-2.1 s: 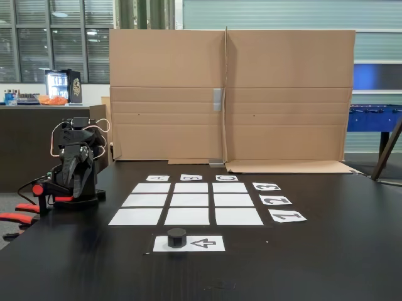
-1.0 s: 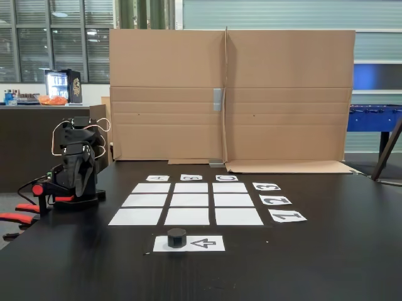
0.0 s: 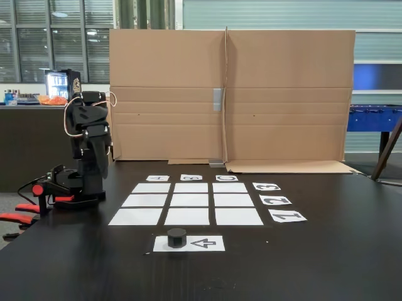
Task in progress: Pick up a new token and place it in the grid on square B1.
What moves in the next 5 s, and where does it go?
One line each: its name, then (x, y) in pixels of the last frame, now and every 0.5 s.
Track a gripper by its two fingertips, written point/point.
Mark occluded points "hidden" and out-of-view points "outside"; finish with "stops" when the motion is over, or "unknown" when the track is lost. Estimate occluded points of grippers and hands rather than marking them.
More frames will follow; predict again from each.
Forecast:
black cylindrical token: (177, 238) (177, 238) (177, 238) (177, 238) (177, 238) (177, 238) (177, 238) (177, 238) (176, 237) (173, 236) (169, 225)
black robot gripper: (103, 177)/(106, 179) (127, 184)/(130, 186) (150, 193)/(158, 196) (160, 208)/(171, 214) (165, 219)/(178, 226) (167, 228)/(181, 235) (169, 232)/(183, 239) (172, 235)/(184, 243) (172, 236)/(182, 242) (170, 236)/(179, 241) (166, 225)/(175, 230)

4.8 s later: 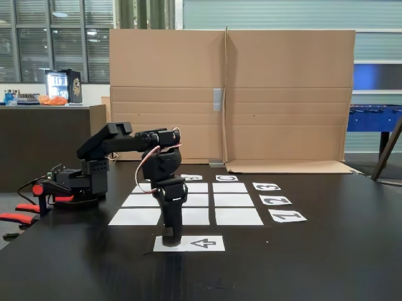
black cylindrical token: (171, 236) (166, 208) (167, 175) (167, 180) (168, 202) (175, 210) (182, 211) (185, 211) stops
black robot gripper: (168, 236)/(177, 241) (163, 209)/(171, 213) (165, 177)/(173, 179) (164, 181)/(174, 184) (165, 202)/(175, 207) (172, 210)/(183, 215) (178, 210)/(190, 216) (181, 209)/(193, 214) (182, 211)/(199, 218) (184, 208)/(204, 215) (188, 185)/(208, 187)

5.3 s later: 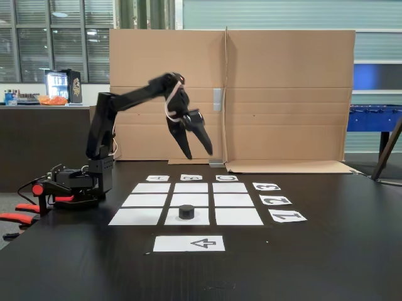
black robot gripper: (190, 159)/(211, 155) (159, 146)/(171, 143) (127, 132)/(131, 132) (99, 141)/(101, 142) (73, 156)/(73, 157) (46, 171)/(46, 172) (51, 180)/(52, 181) (57, 189)/(58, 190) (62, 198)/(63, 199) stops

